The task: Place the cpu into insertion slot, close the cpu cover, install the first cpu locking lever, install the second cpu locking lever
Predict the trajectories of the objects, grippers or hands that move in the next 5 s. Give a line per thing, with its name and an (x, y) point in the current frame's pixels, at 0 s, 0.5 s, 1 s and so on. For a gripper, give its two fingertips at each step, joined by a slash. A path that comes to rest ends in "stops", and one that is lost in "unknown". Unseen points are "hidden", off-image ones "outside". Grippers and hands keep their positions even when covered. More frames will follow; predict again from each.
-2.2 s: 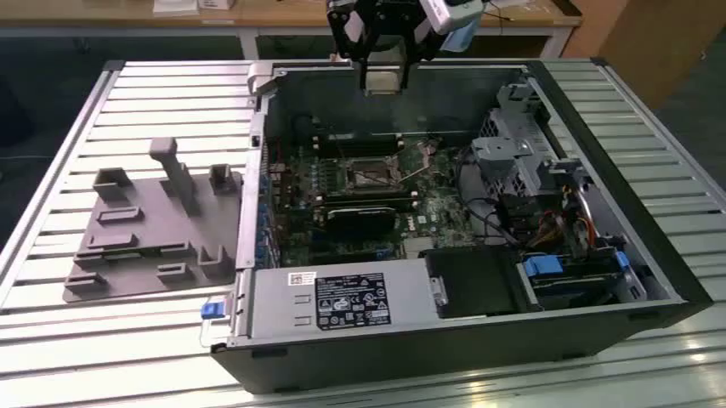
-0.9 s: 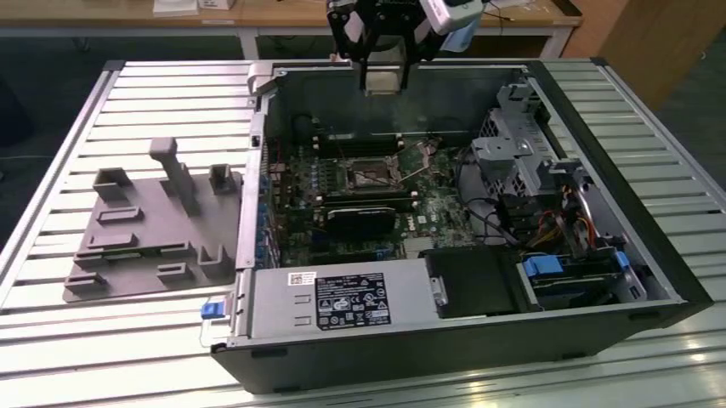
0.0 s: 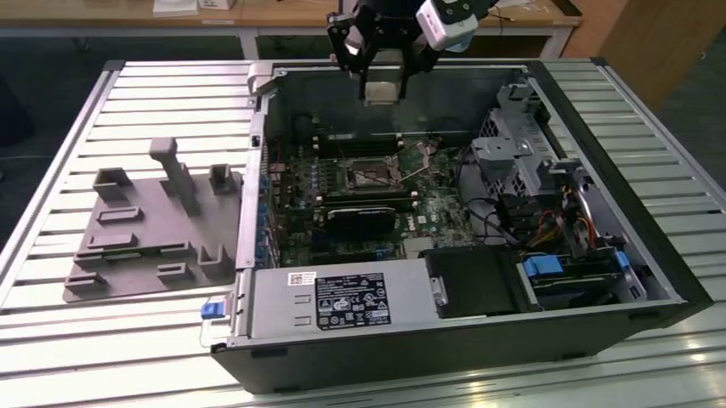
silver CPU chip: (381, 92) (380, 97) (380, 102) (379, 108) (378, 113) (378, 118) (378, 123) (377, 128) (377, 133) (376, 137) (376, 140)
gripper: (397, 105)/(366, 105) (396, 110)/(365, 110) (396, 115)/(365, 115) (395, 120)/(364, 120) (394, 125)/(364, 125) (393, 129)/(364, 130) (392, 134)/(363, 134) (392, 138)/(363, 139) (391, 142)/(362, 142) (390, 145)/(362, 146) (389, 148)/(361, 149)

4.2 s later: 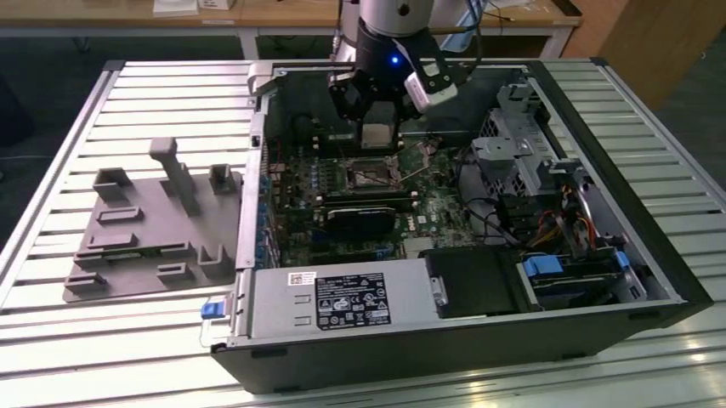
silver CPU chip: (377, 135) (376, 138) (376, 141) (376, 144) (376, 147) stops
gripper: (390, 143)/(362, 144) (389, 146)/(362, 147) (389, 150)/(361, 150) (388, 154)/(361, 155) (389, 156)/(361, 155) (389, 158)/(362, 155) (390, 159)/(363, 155) stops

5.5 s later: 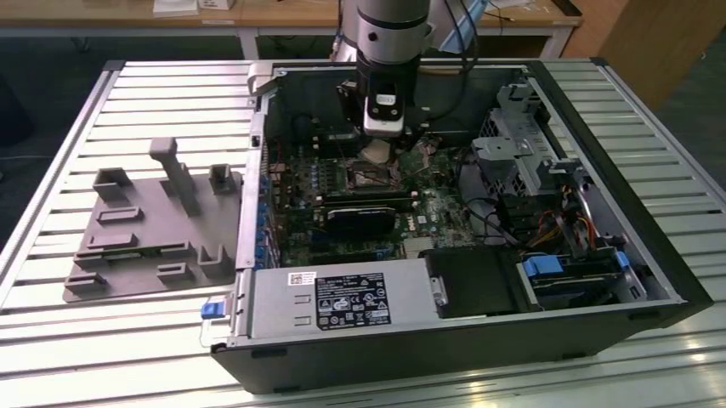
gripper: (391, 165)/(368, 152) (391, 166)/(370, 152) (391, 168)/(371, 152) (391, 169)/(372, 153) (390, 170)/(374, 153) (390, 172)/(375, 153) (389, 173)/(377, 154) (388, 174)/(378, 154) stops

